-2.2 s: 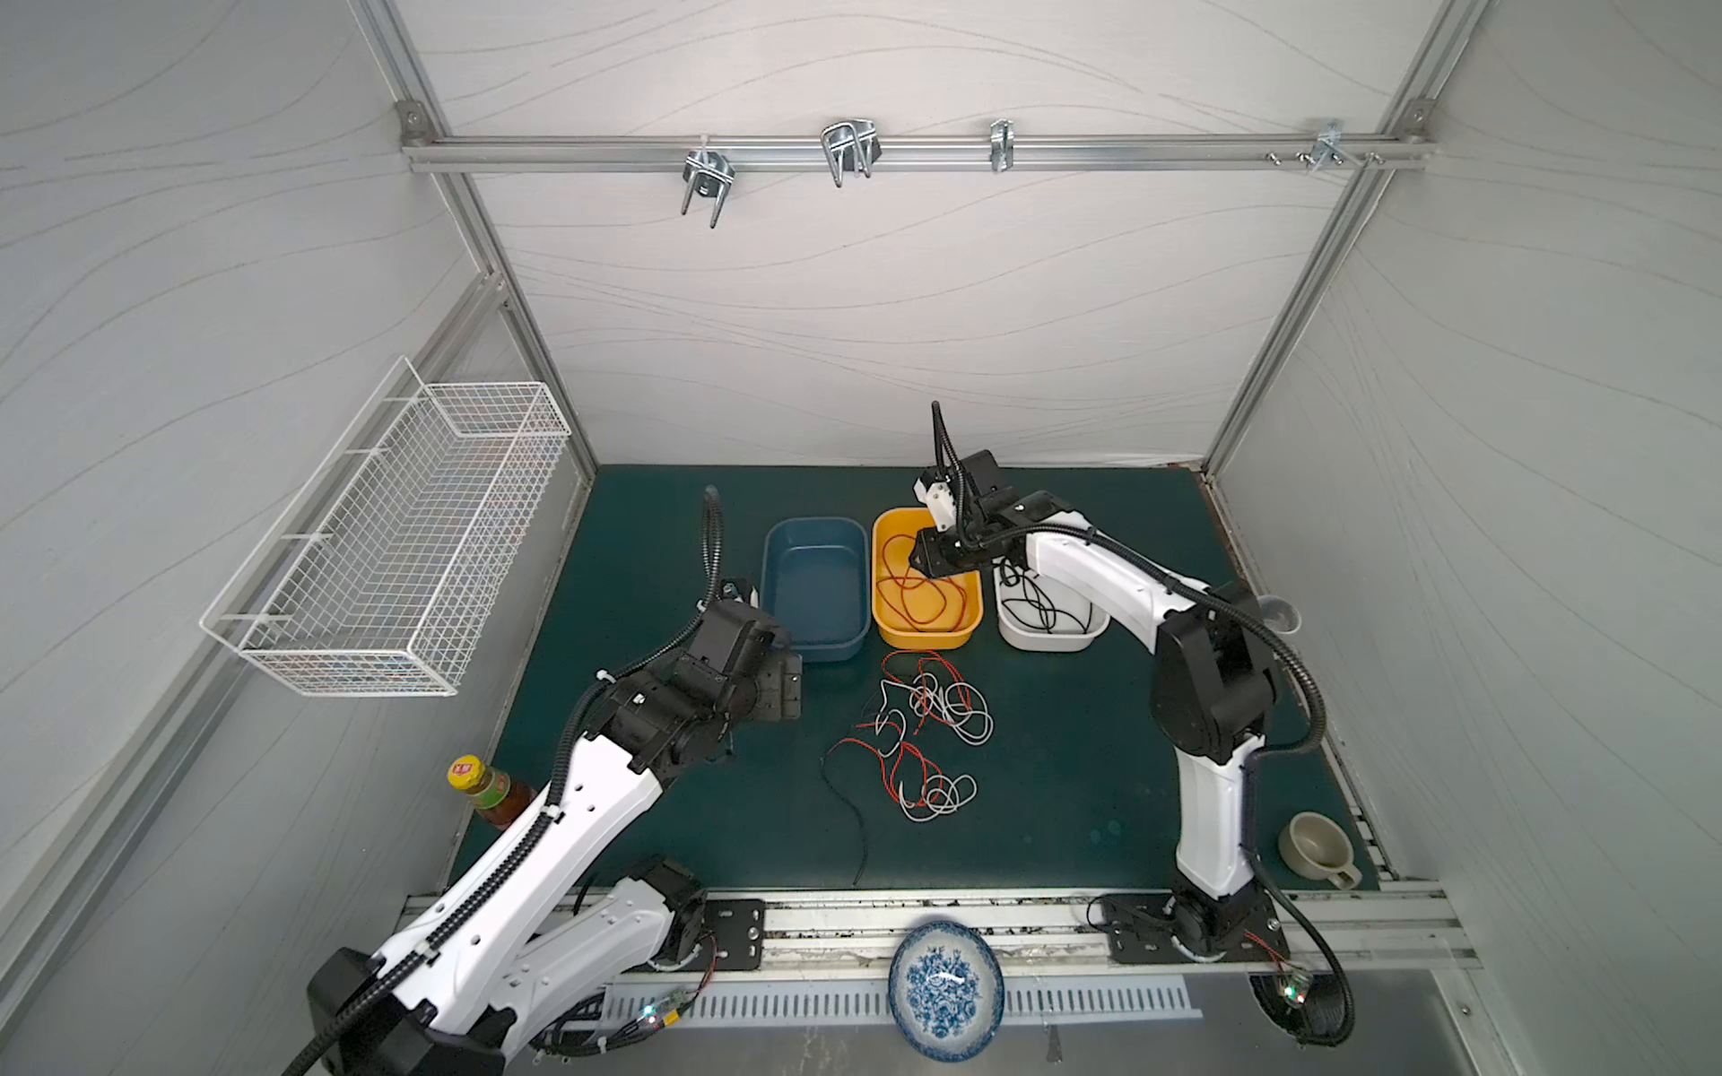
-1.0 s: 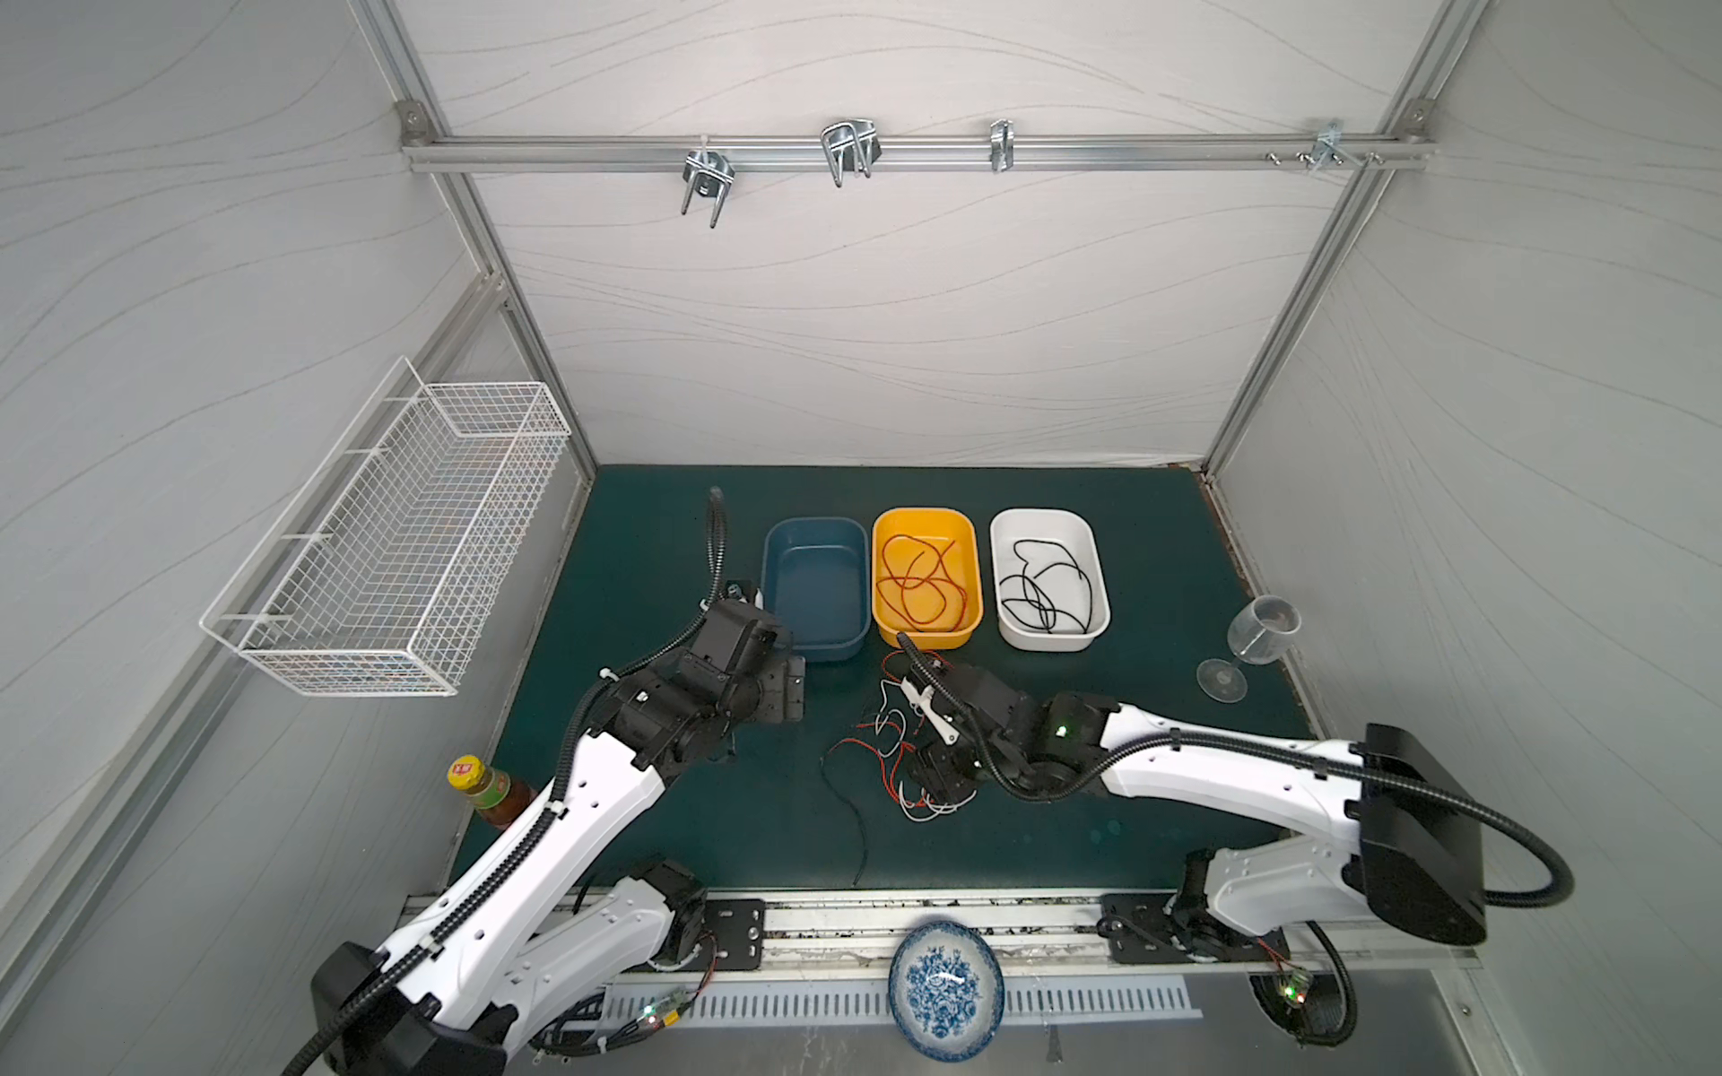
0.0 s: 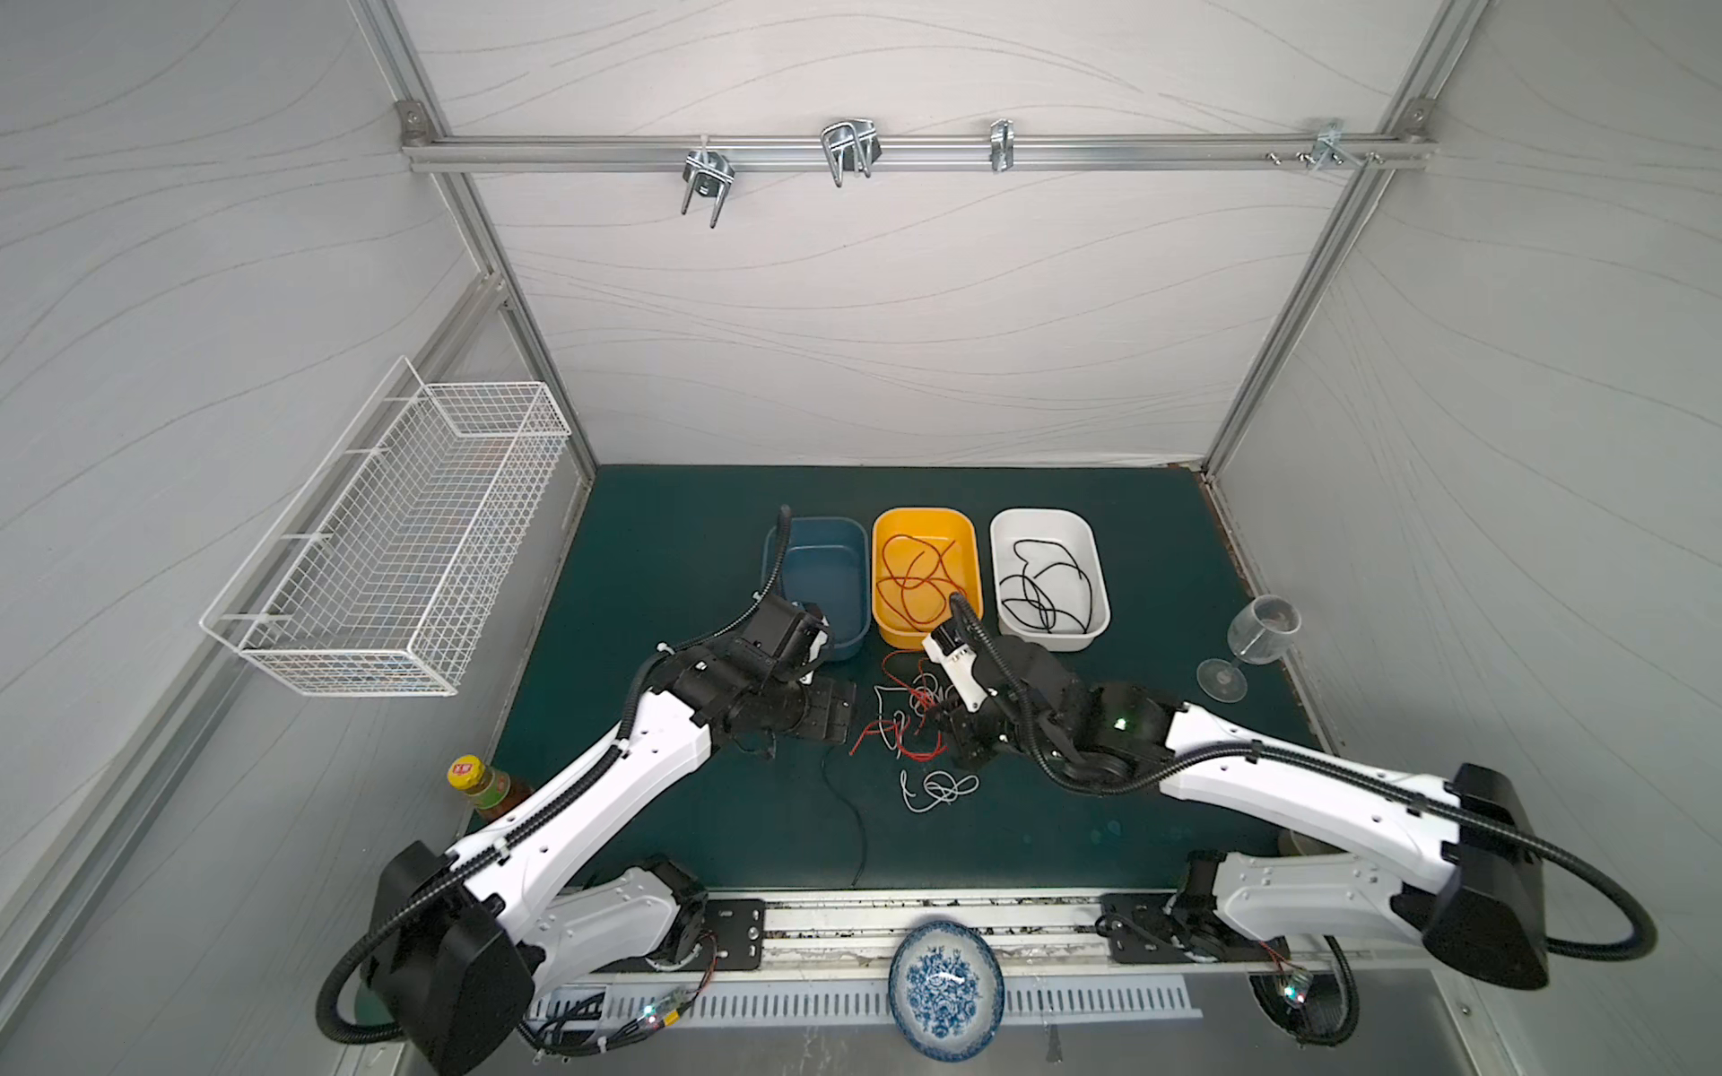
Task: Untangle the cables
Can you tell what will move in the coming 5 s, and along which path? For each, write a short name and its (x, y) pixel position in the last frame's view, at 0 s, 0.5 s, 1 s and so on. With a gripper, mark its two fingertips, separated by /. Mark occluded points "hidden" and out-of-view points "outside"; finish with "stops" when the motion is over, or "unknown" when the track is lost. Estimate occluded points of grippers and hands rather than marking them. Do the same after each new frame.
red cable: (901, 726) (931, 691) (966, 613) (942, 578) (936, 574) (933, 581) stops
white cable: (923, 710) (923, 710) (923, 710) (923, 710) (923, 710) (923, 710) (923, 710) (923, 710) (922, 709) (913, 700) (888, 682)
white cable: (947, 710) (947, 710) (947, 710) (947, 710) (947, 710) (947, 710) (947, 710) (947, 710) (947, 710) (933, 704) (891, 691)
red cable: (934, 691) (934, 691) (934, 691) (934, 691) (934, 691) (934, 691) (934, 691) (934, 691) (934, 691) (927, 686) (900, 667)
left gripper: (856, 694)/(848, 740) (901, 691)/(896, 726) (907, 697)/(901, 726) (885, 716)/(880, 742) (869, 718)/(863, 745) (867, 715)/(862, 742) (872, 709)/(867, 736) (886, 692)/(880, 718) (892, 680)/(885, 702) (898, 659)/(893, 672) (896, 621)/(893, 632)
right gripper: (936, 732)/(942, 742) (950, 689)/(952, 699) (993, 611)/(995, 621) (969, 565)/(971, 576) (954, 560)/(957, 571) (948, 564)/(952, 577) (942, 576)/(953, 598) (944, 585)/(957, 610) (955, 589)/(969, 616) (961, 638)/(977, 666) (944, 703)/(963, 732)

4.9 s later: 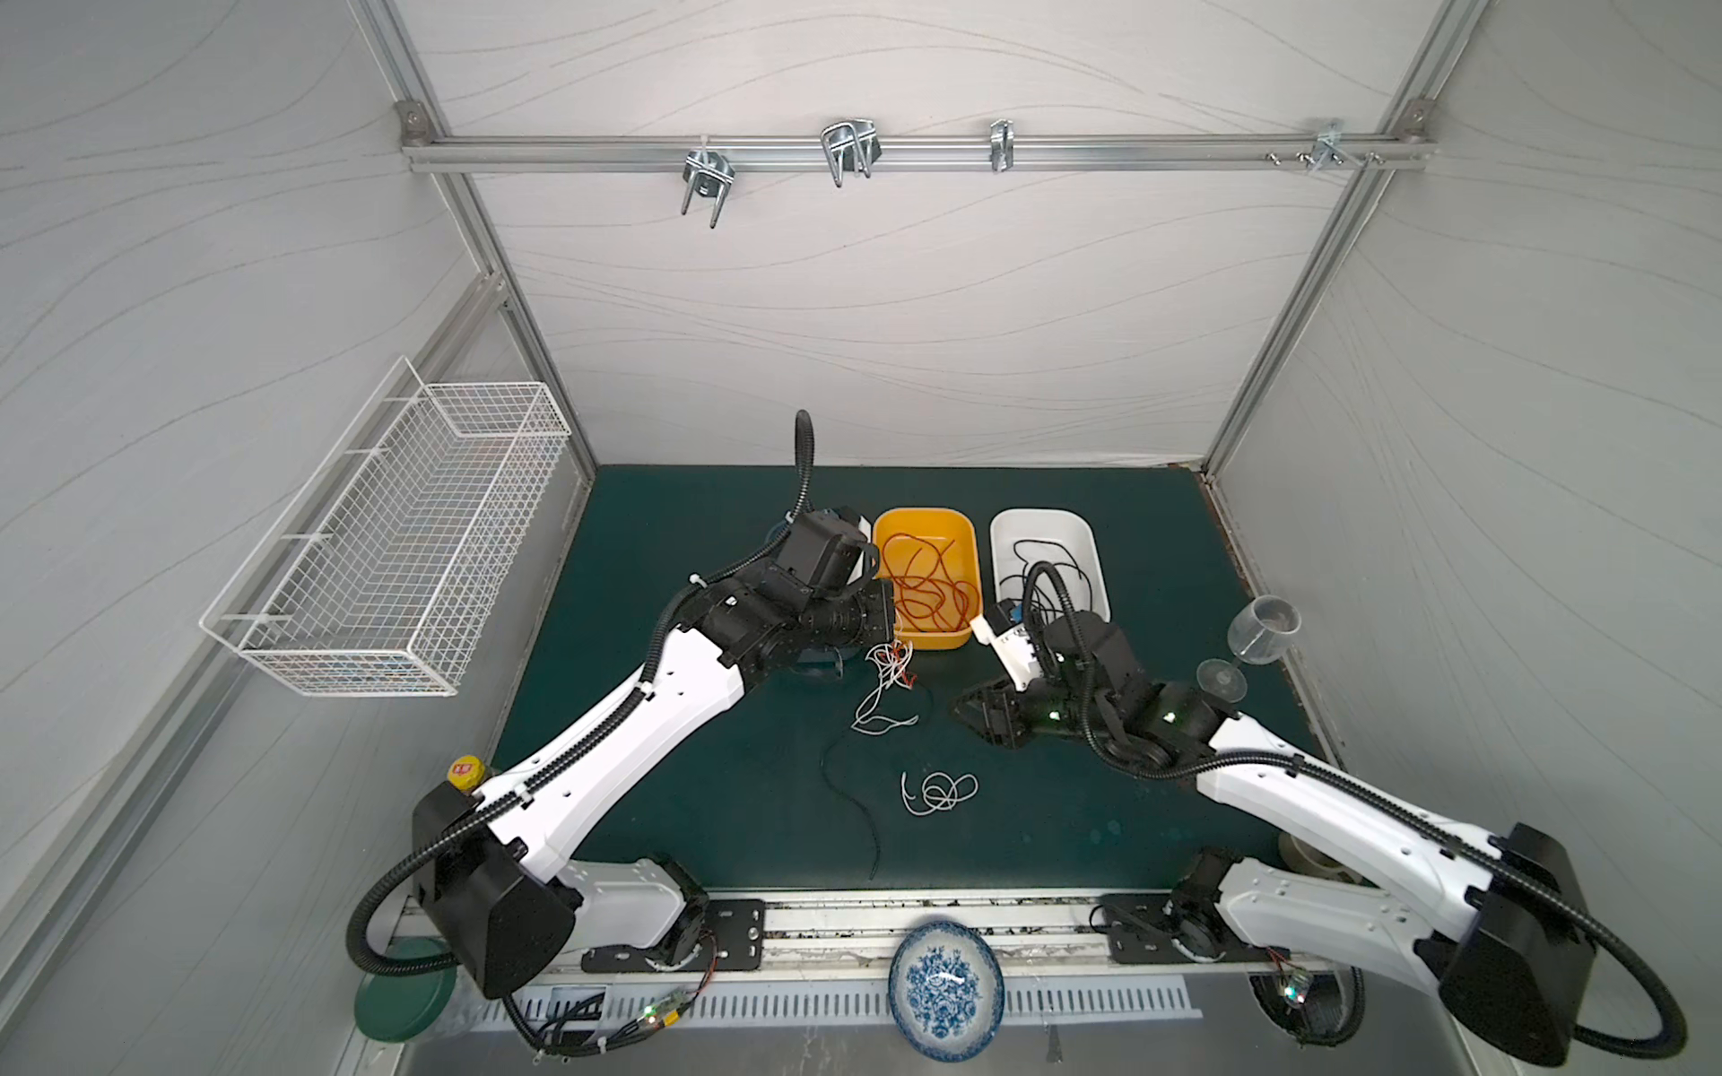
white cable: (885, 683) (901, 678) (898, 663) (893, 641) (880, 589) (866, 538) (835, 563) (826, 585) (823, 599) (829, 616) (805, 608)
white cable: (888, 689) (901, 702) (892, 698) (890, 697) (915, 715) (939, 732) (948, 716) (954, 704) stops
red cable: (899, 664) (904, 678) (891, 675) (886, 674) (917, 683) (947, 691) (965, 676) (971, 660) stops
left gripper: (893, 627)/(891, 638) (904, 600)/(901, 611) (901, 588)/(898, 599) (892, 570)/(890, 581) (861, 527)/(859, 539) (829, 484)/(829, 498) (816, 522)/(815, 535) (821, 558)/(817, 568) (822, 572)/(815, 580) (826, 584)/(815, 592) (837, 560)/(815, 578)
right gripper: (950, 705)/(969, 734) (923, 694)/(939, 724) (918, 690)/(932, 713) (921, 690)/(931, 708) (954, 708)/(961, 722) (987, 726)/(990, 737) (987, 699)/(990, 710) (993, 683)/(995, 693) stops

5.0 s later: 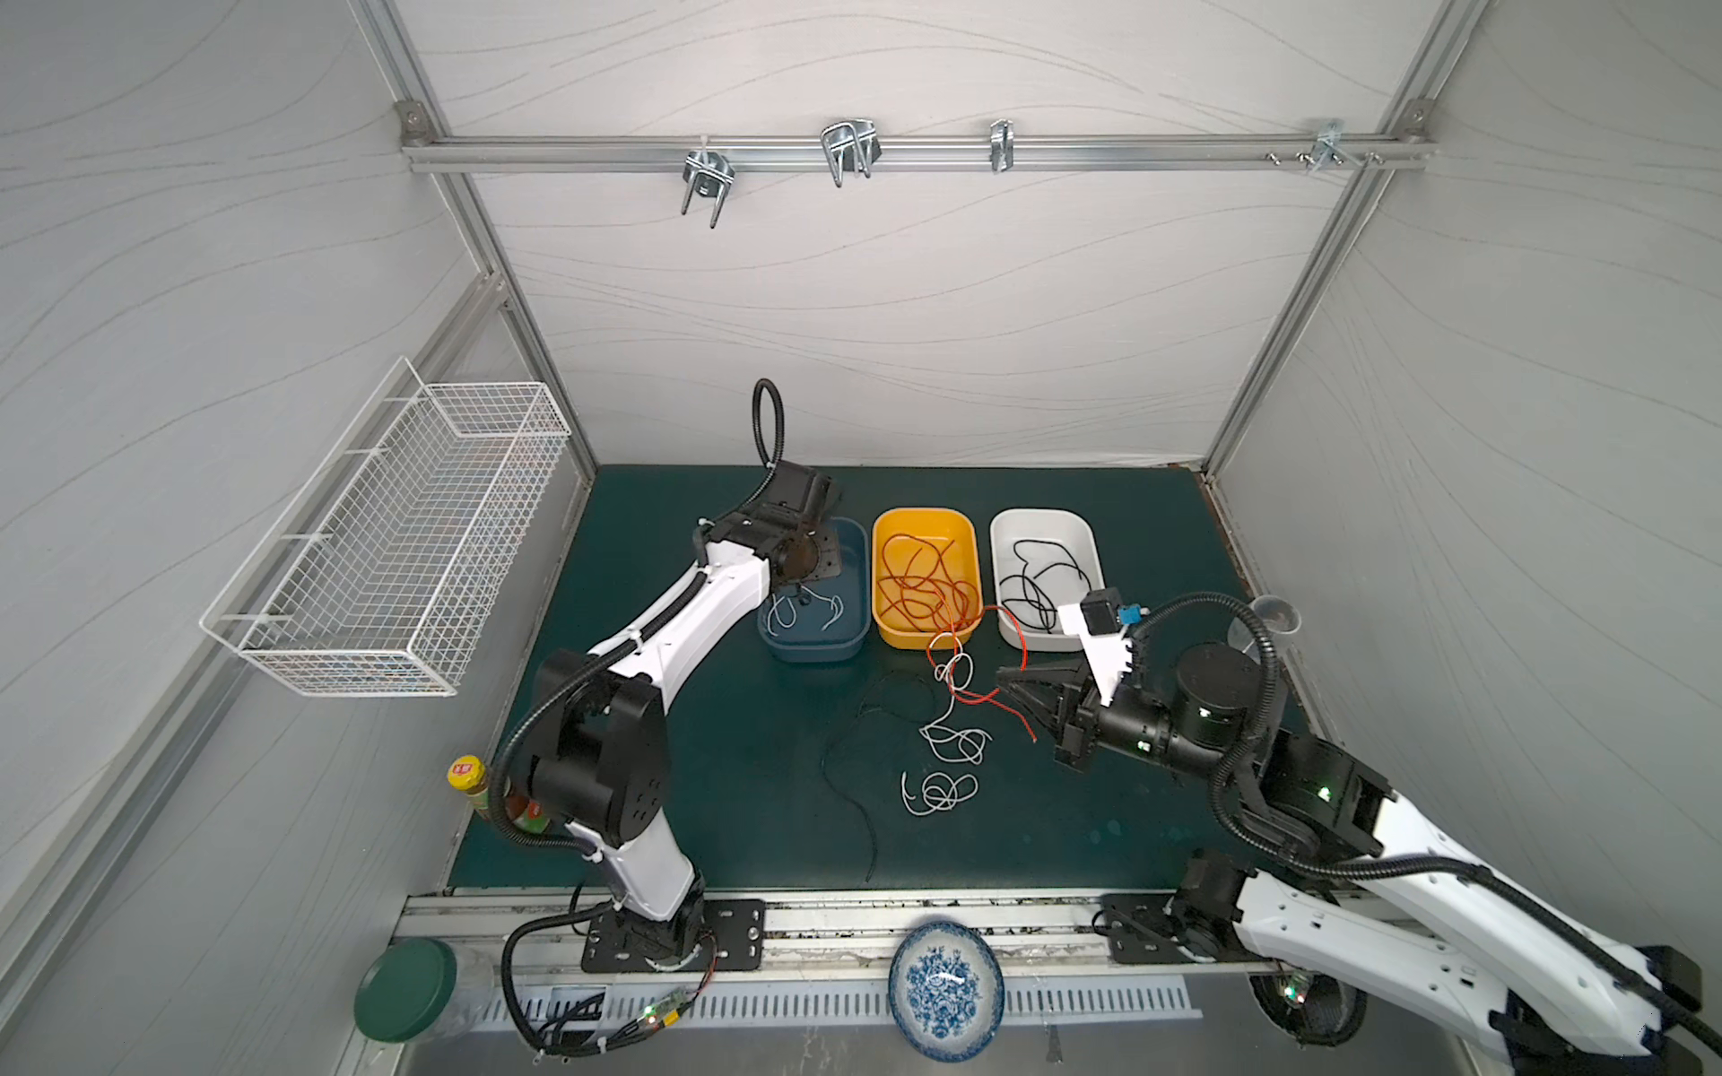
white cable: (955, 697) (958, 694) (961, 689) (957, 688) (953, 687) (950, 686) (951, 688) (949, 683) (932, 654) (915, 626) (894, 594)
red cable: (982, 662) (987, 659) (993, 648) (988, 653) (983, 658) (982, 662) (1001, 663) (1015, 667) (1007, 678) (999, 690) (995, 704)
left gripper: (837, 560)/(815, 578) (869, 635)/(858, 672) (923, 713)/(909, 751) (930, 715)/(919, 743) (936, 717)/(929, 735) (941, 718)/(935, 729) (934, 717)/(928, 727) (925, 708)/(919, 718) (906, 668)/(901, 679) (887, 629)/(883, 639) (870, 588)/(867, 599)
right gripper: (1001, 672)/(1001, 683) (1004, 664)/(1004, 675) (1006, 654)/(1006, 664) (1002, 660)/(1002, 671) (997, 667)/(997, 678) (995, 672)/(995, 682) (1015, 665)/(1015, 675) (1033, 664)/(1033, 675) (1043, 688)/(1043, 699) (1054, 712)/(1054, 723) (1061, 735)/(1061, 746)

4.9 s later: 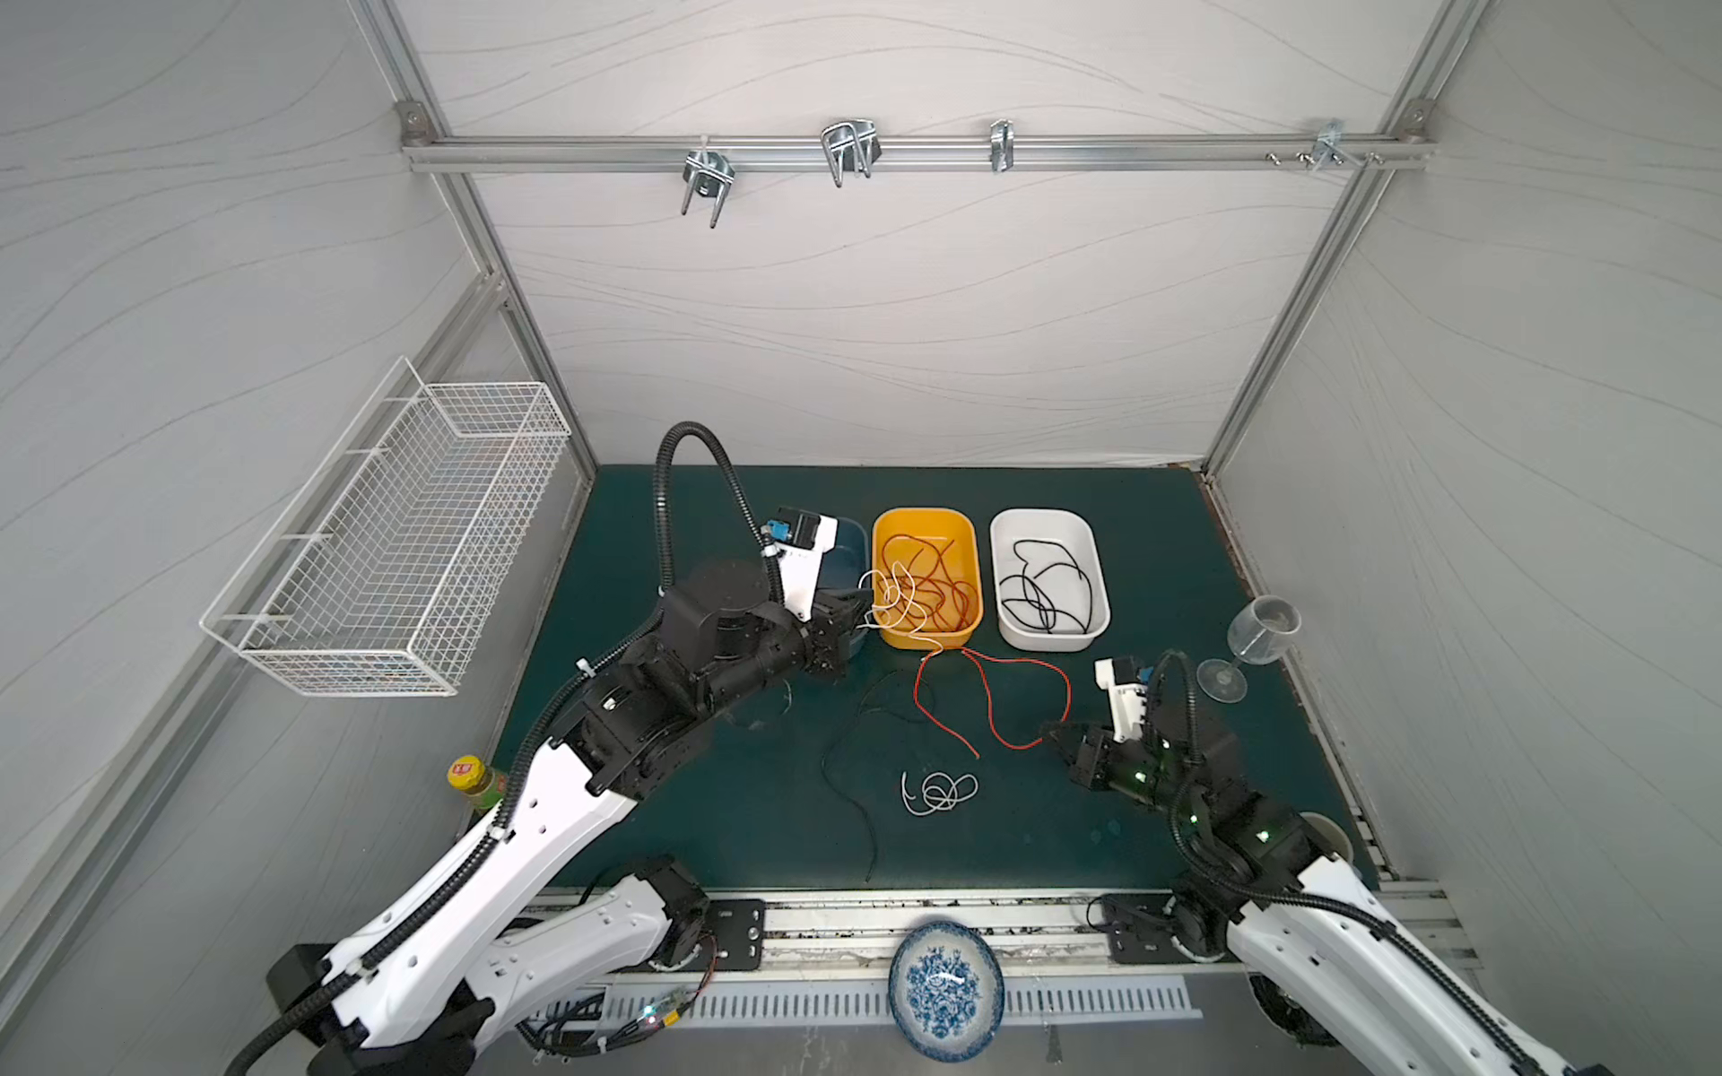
white cable: (901, 603) (863, 558) (858, 525) (837, 532) (823, 555) (821, 576) (821, 596) (821, 606) stops
red cable: (993, 699) (1004, 722) (1009, 734) (1015, 721) (1013, 707) (1020, 698) (1031, 690) (1027, 686) (1021, 690) (1003, 665) (981, 632)
left gripper: (872, 597)/(869, 608) (862, 551)/(860, 562) (852, 519)/(850, 529) (829, 522)/(826, 533) (819, 544)/(816, 555) (822, 566)/(818, 577) (828, 587)/(822, 598) (831, 590)/(823, 609) (821, 581)/(813, 608) (804, 593)/(799, 625) (786, 611)/(786, 647)
right gripper: (1063, 732)/(1063, 742) (1055, 747)/(1055, 758) (1048, 753)/(1048, 764) (1044, 738)/(1044, 749) (1044, 717)/(1044, 728) (1050, 704)/(1050, 715) (1058, 694)/(1058, 704) (1056, 689)/(1056, 700) (1048, 691)/(1048, 702) (1032, 659)/(1033, 670) (1014, 619)/(1016, 630)

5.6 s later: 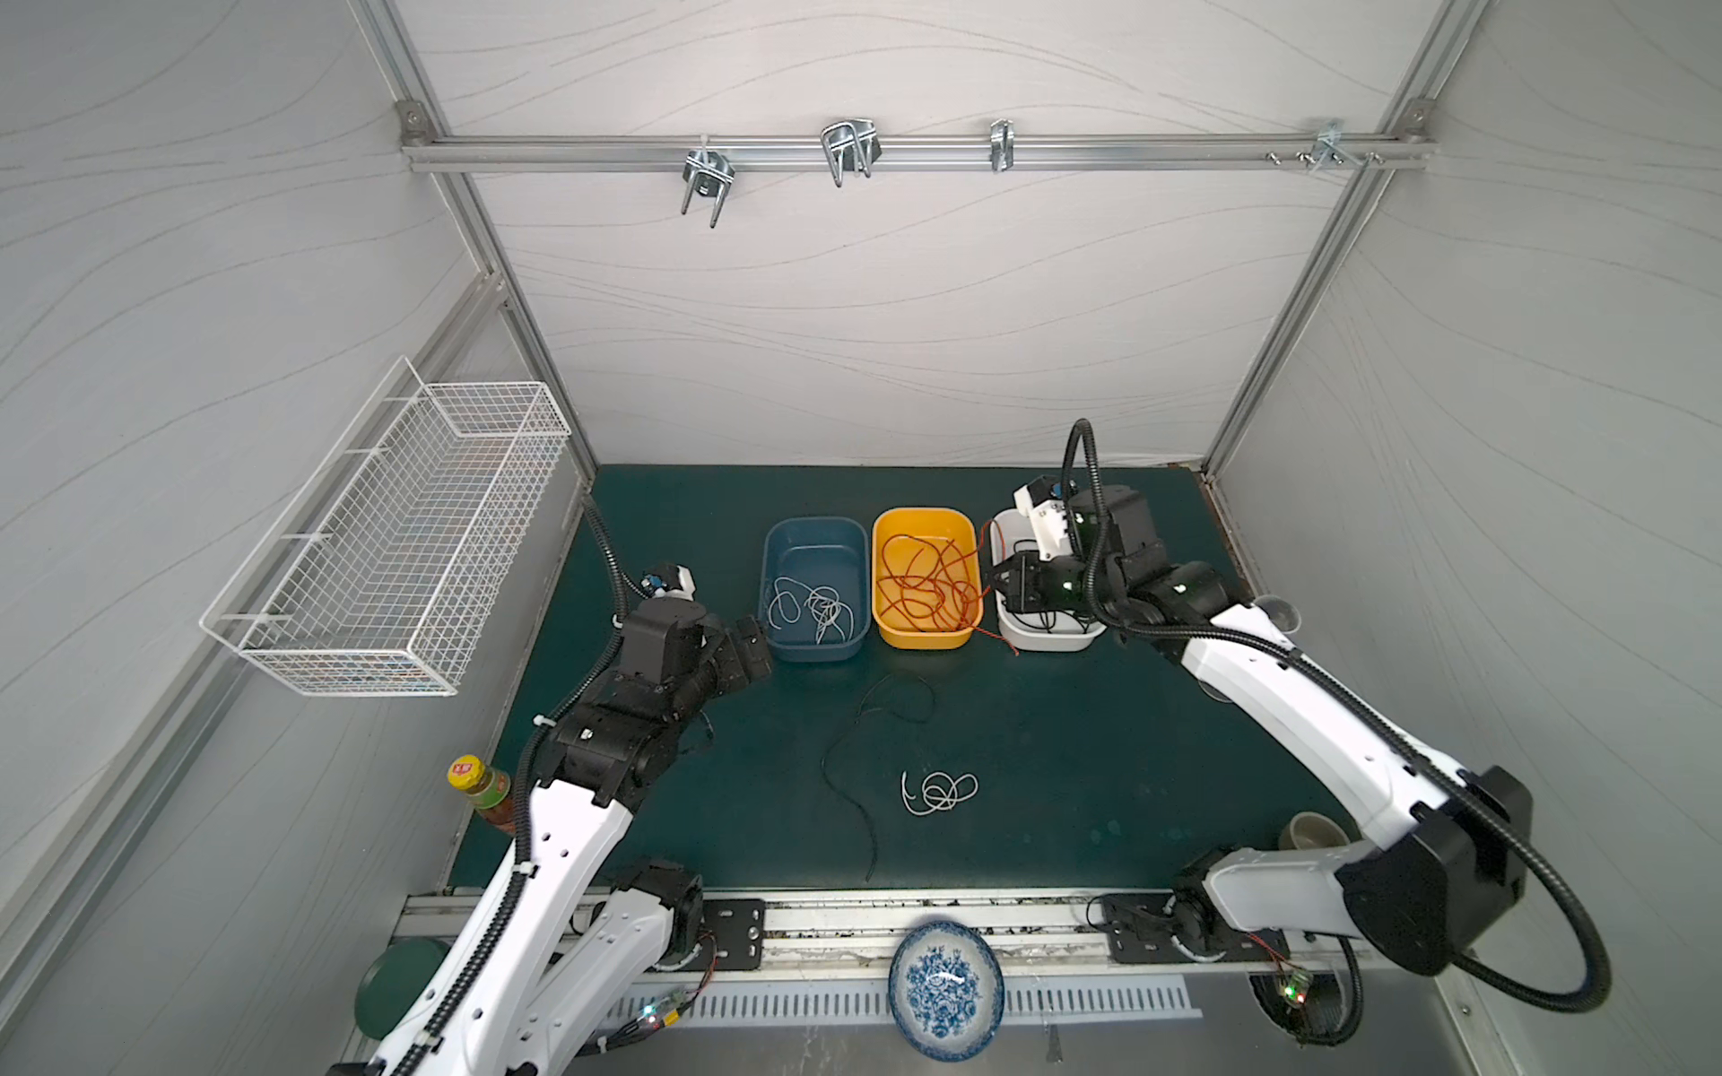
red cable: (955, 592) (936, 560) (924, 572) (921, 579) stops
black cable: (872, 764) (872, 764) (872, 764) (872, 764) (872, 764) (872, 764) (872, 764) (872, 764) (870, 756) (868, 714) (900, 655)
right gripper: (993, 570)/(995, 581) (958, 549)/(961, 560) (938, 564)/(940, 575) (936, 582)/(939, 593) (923, 589)/(934, 608) (917, 565)/(931, 592) (896, 694)/(917, 724) (888, 708)/(909, 734) (888, 712)/(903, 731) (898, 700)/(905, 711) (932, 661)/(938, 672)

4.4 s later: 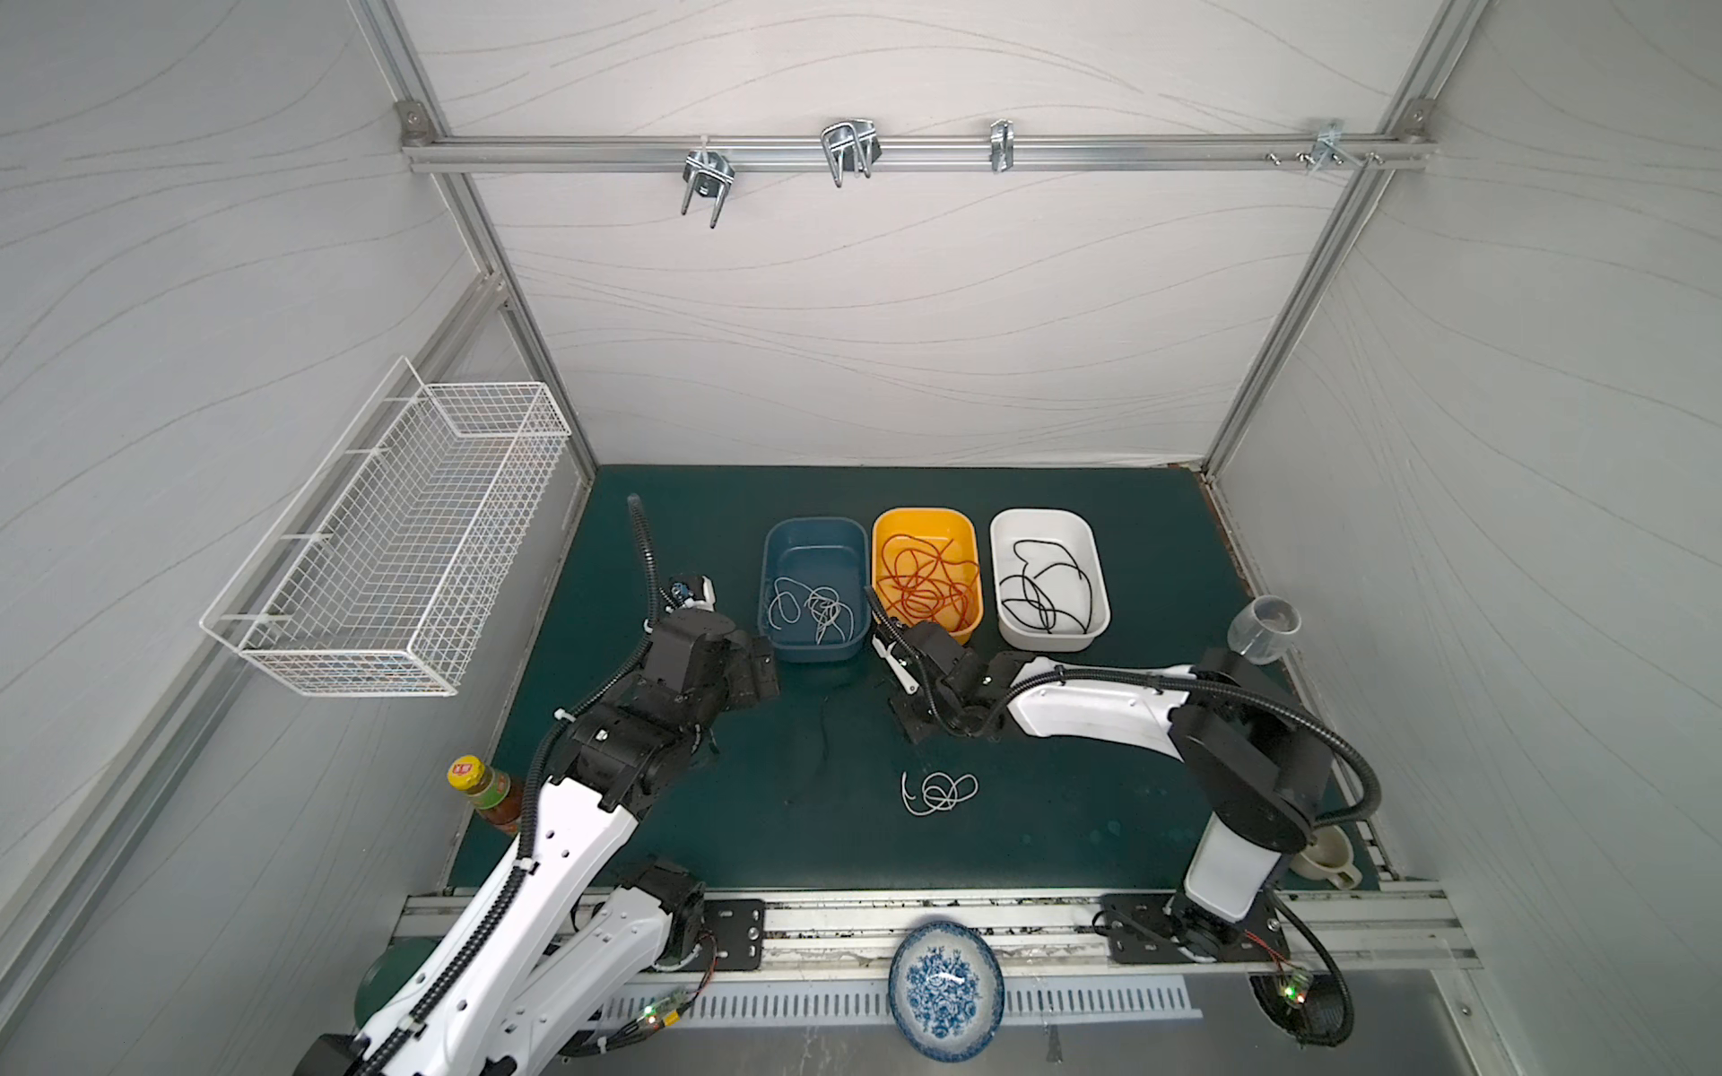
black cable: (861, 726) (894, 667) (983, 604) (1046, 572) (1055, 566) (1055, 570) (1048, 585) stops
left gripper: (775, 651)/(778, 694) (775, 651)/(778, 694) (777, 651)/(778, 696) (778, 651)/(778, 697) (778, 651)/(778, 697) (778, 651)/(779, 697) (779, 651)/(780, 697) (781, 651)/(781, 697) (784, 653)/(784, 699) (797, 659)/(798, 707) (831, 683)/(834, 737)
right gripper: (891, 707)/(899, 718) (925, 669)/(931, 680) (1005, 617)/(1009, 627) (1066, 578)/(1069, 588) (1083, 556)/(1085, 567) (1067, 553)/(1069, 564) (1026, 570)/(1030, 584) (1013, 574)/(1019, 592) (1017, 564)/(1022, 587) (1026, 572)/(1032, 601) (1052, 629)/(1066, 667)

